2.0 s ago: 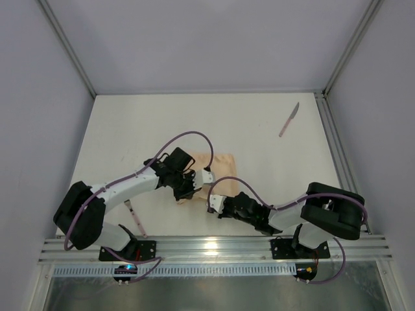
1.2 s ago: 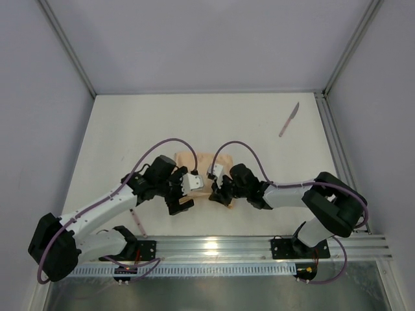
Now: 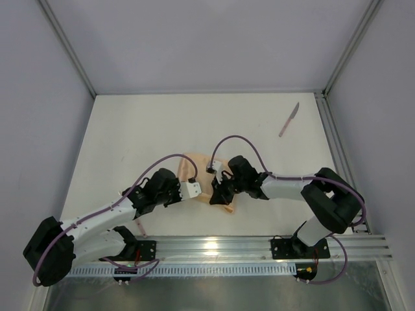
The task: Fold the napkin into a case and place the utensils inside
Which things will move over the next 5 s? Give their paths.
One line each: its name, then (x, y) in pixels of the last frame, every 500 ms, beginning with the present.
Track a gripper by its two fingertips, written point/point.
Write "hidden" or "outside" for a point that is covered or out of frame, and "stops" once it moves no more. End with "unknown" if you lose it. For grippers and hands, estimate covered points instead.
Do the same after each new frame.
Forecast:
peach cloth napkin: (207, 179) (212, 189) (217, 194) (220, 193) (218, 192) (219, 190) (216, 192) (214, 193) (215, 192) (217, 188) (219, 183)
robot's left gripper: (178, 192)/(178, 192) (179, 201)/(179, 201) (181, 192)/(182, 196) (185, 189)/(185, 202) (181, 182)/(182, 195) (186, 183)/(188, 189) (184, 190)/(184, 190) (183, 191)/(184, 192) (187, 180)/(191, 186) (192, 180)/(192, 180) (193, 178)/(193, 178)
robot's right gripper: (210, 202)/(210, 202) (211, 214)/(211, 214) (213, 205)/(213, 205) (215, 203)/(215, 203) (218, 202)/(218, 202) (219, 198)/(219, 198) (218, 201)/(218, 201) (219, 201)/(219, 201) (219, 201)/(219, 201) (216, 200)/(220, 197) (218, 187)/(229, 181)

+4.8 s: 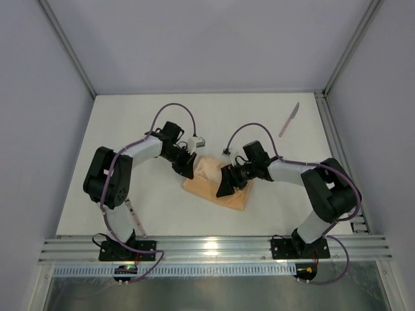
peach cloth napkin: (219, 183) (220, 183) (219, 181) (218, 180) (217, 180) (215, 181) (212, 182) (211, 182) (212, 180) (214, 178) (216, 175)
robot's left gripper: (193, 178)/(193, 178) (194, 178)/(194, 178) (197, 170)/(197, 170) (196, 172)/(196, 172) (196, 172)/(196, 172) (192, 177)/(192, 177) (189, 178)/(189, 178) (186, 185)/(186, 185) (187, 182)/(187, 182) (190, 167)/(191, 169) (192, 185)/(192, 186)
robot's right gripper: (217, 195)/(225, 190) (231, 173)/(231, 173) (231, 177)/(231, 177) (233, 172)/(233, 172) (229, 188)/(229, 188) (232, 191)/(232, 191) (228, 190)/(228, 190) (227, 193)/(227, 193) (230, 191)/(230, 191) (230, 190)/(230, 190) (231, 181)/(231, 181)

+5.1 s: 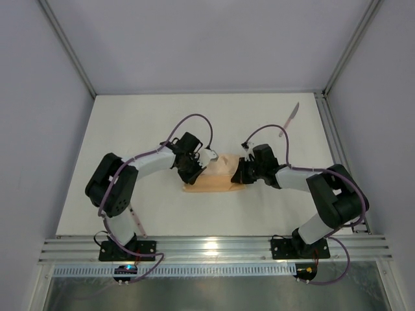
robot's left gripper: (194, 183)/(194, 183) (195, 183)/(195, 183) (196, 183)/(196, 184) (197, 184)/(197, 184) (198, 184)/(198, 184) (198, 184)/(199, 185) (198, 182)/(199, 183) (191, 177)/(193, 178) (186, 146)/(193, 150) (191, 157)/(197, 160) (195, 164)/(195, 164)
robot's right gripper: (232, 180)/(232, 180) (234, 173)/(234, 173) (241, 173)/(241, 173) (238, 175)/(238, 175) (245, 184)/(245, 184) (242, 173)/(242, 173) (230, 178)/(230, 178) stops

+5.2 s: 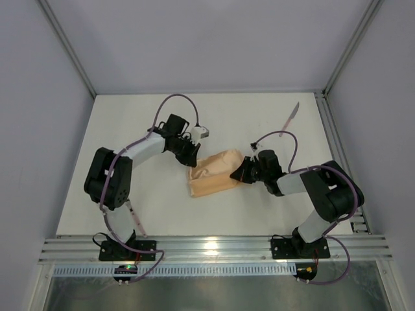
peach cloth napkin: (217, 173) (216, 176) (218, 180) (220, 183) (224, 184) (224, 185) (224, 185) (225, 185) stops
robot's left gripper: (196, 166)/(196, 166) (201, 182)/(201, 182) (208, 188)/(208, 189) (210, 204)/(209, 205) (210, 204)/(210, 205) (210, 204)/(210, 205) (211, 204)/(211, 205) (211, 202)/(210, 211) (213, 185)/(213, 186) (212, 207)/(212, 210) (212, 207)/(212, 210)
robot's right gripper: (231, 176)/(231, 176) (229, 174)/(229, 174) (229, 174)/(229, 174) (228, 173)/(228, 173) (245, 171)/(248, 172) (243, 163)/(251, 164) (240, 166)/(243, 166) (242, 170)/(242, 170) stops

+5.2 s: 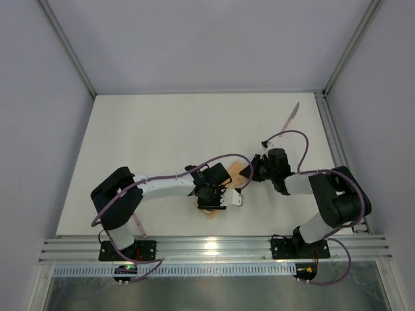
peach cloth napkin: (224, 189) (220, 198) (219, 203) (216, 203) (214, 200) (212, 192) (201, 176) (198, 178) (198, 178) stops
robot's left gripper: (210, 203)/(209, 209) (225, 185)/(225, 196) (228, 194)/(230, 207) (214, 202)/(214, 211) (191, 214)/(189, 225) (191, 194)/(191, 195) (172, 164)/(173, 176) (180, 155)/(182, 163) (185, 178)/(185, 180) (182, 193)/(182, 195) (194, 178)/(196, 188)
robot's right gripper: (241, 173)/(241, 173) (237, 183)/(237, 183) (236, 185)/(236, 185) (236, 184)/(236, 184) (235, 184)/(235, 184) (233, 181)/(233, 181) (224, 168)/(224, 168) (223, 169)/(223, 169) stops

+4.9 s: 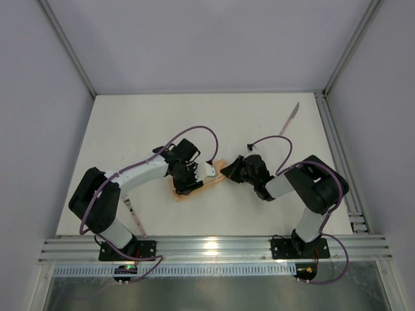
peach cloth napkin: (198, 181) (198, 183) (198, 185) (198, 187) (195, 190) (195, 192) (196, 195) (195, 192) (192, 185) (182, 168) (176, 160)
robot's left gripper: (187, 186)/(188, 195) (211, 175)/(214, 188) (213, 179)/(214, 186) (212, 179)/(214, 189) (212, 176)/(216, 185) (211, 179)/(217, 188) (211, 180)/(216, 192) (195, 217)/(194, 226) (186, 209)/(187, 214) (166, 172)/(168, 176) (177, 176)/(180, 186)
robot's right gripper: (222, 171)/(222, 171) (221, 172)/(221, 172) (220, 174)/(220, 174) (220, 176)/(220, 176) (217, 178)/(217, 178) (218, 178)/(218, 178) (218, 178)/(218, 178) (218, 178)/(218, 178) (217, 177)/(217, 177) (202, 166)/(202, 166) (198, 161)/(198, 161)

